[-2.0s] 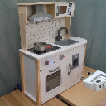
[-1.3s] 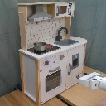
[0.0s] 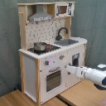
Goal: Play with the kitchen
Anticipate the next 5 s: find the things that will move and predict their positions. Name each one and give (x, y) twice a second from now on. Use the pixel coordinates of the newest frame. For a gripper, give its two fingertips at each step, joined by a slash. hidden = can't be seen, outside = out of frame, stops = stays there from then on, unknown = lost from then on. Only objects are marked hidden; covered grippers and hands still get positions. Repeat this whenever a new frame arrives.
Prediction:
gripper: (66, 66)/(72, 67) (65, 65)/(70, 67) (64, 66)/(69, 70) (65, 67)/(69, 72) (65, 69)/(69, 75) (66, 68)/(69, 75) (67, 66)/(68, 74) (66, 64)/(67, 73) (65, 63)/(65, 72) (63, 64)/(62, 72) (59, 64)/(60, 72)

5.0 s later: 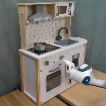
white toy oven door with window and grey handle: (53, 81) (53, 81) (54, 81) (55, 82) (56, 83) (57, 84) (58, 86) (59, 86) stops
gripper: (59, 64)/(60, 72) (57, 64)/(58, 72) (57, 68)/(57, 68) (59, 69)/(59, 69) (60, 70)/(60, 70) (61, 72)/(61, 72) (62, 73)/(62, 73) (62, 75)/(62, 75) (63, 71)/(62, 79) (65, 73)/(64, 81) (63, 72)/(62, 80)

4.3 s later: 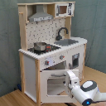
gripper: (64, 73)/(64, 81) (64, 72)/(63, 80) (63, 71)/(62, 78) (62, 68)/(61, 76) (60, 65)/(61, 72) (60, 62)/(62, 69) (60, 58)/(63, 64) (63, 53)/(67, 58) (66, 46)/(71, 52) (70, 42)/(76, 48) (74, 41)/(81, 47)

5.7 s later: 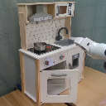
gripper: (77, 44)/(84, 51) (77, 44)/(86, 51) (77, 44)/(86, 50) (75, 46)/(85, 51) (73, 48)/(83, 52) (71, 51)/(80, 54) (69, 54)/(79, 55) (68, 58)/(78, 59) (68, 62)/(77, 61) (66, 64)/(75, 63) (65, 65)/(74, 64)

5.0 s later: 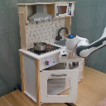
white toy oven door with window and grey handle: (59, 86) (59, 86) (59, 86) (59, 86) (59, 86) (59, 86) (59, 86) (59, 87) (59, 90) (58, 92) (58, 93)
gripper: (65, 65)/(74, 64) (70, 65)/(70, 65) (69, 66)/(69, 66) (68, 68)/(68, 68) (67, 70)/(67, 70) (66, 72)/(66, 72) (64, 74)/(64, 74) (63, 76)/(63, 76) (63, 79)/(63, 79) (63, 83)/(63, 83) (64, 82)/(64, 82)

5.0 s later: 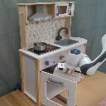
gripper: (64, 82)/(64, 82) (61, 80)/(66, 82) (59, 78)/(68, 81) (58, 75)/(68, 79) (58, 72)/(67, 76) (58, 69)/(67, 73) (59, 66)/(67, 70) (59, 64)/(68, 67) (61, 60)/(70, 64) (63, 57)/(71, 60) (64, 54)/(74, 57)

